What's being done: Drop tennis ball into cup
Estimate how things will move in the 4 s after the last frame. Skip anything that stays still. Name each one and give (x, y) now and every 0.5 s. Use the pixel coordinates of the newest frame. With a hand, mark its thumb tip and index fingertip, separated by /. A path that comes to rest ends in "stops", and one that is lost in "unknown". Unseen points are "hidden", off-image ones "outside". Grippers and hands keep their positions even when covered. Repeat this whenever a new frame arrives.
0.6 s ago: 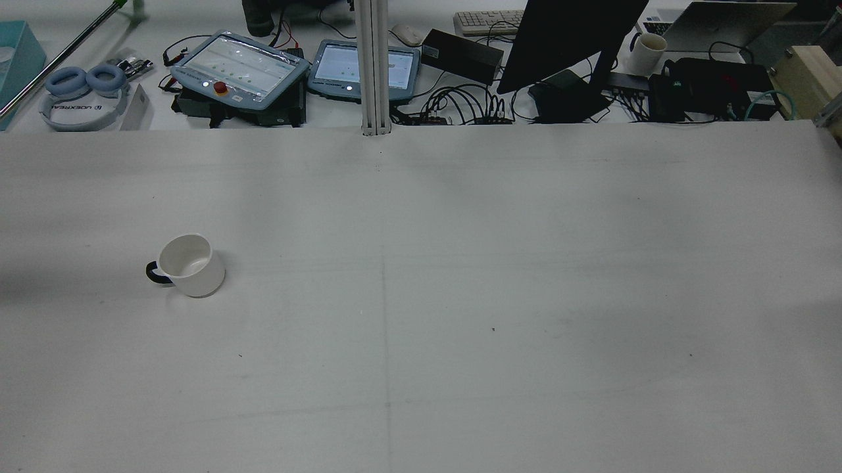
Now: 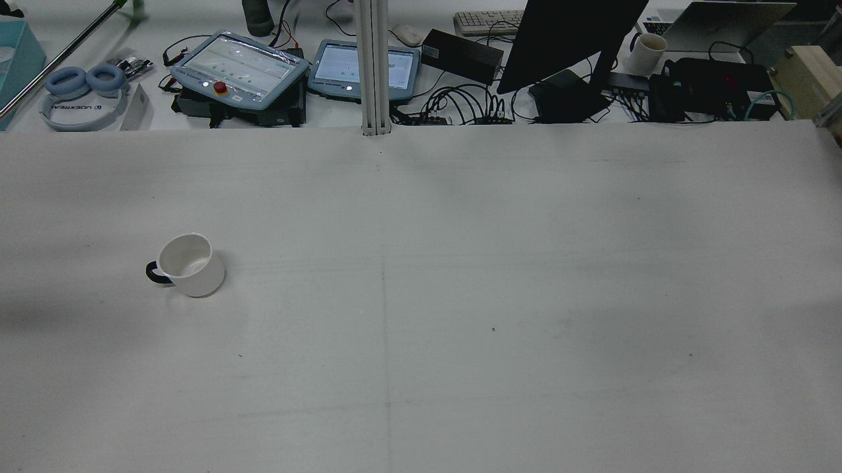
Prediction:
yellow tennis ball: hidden hidden (62, 121) (83, 154) (106, 181) (143, 219) (189, 263) stops
robot hand: outside outside (68, 153)/(138, 94) (95, 181)/(158, 127) (126, 198)/(178, 153) (137, 198)/(176, 142) (141, 194)/(173, 134) (125, 151)/(149, 88) (104, 101)/(118, 32)

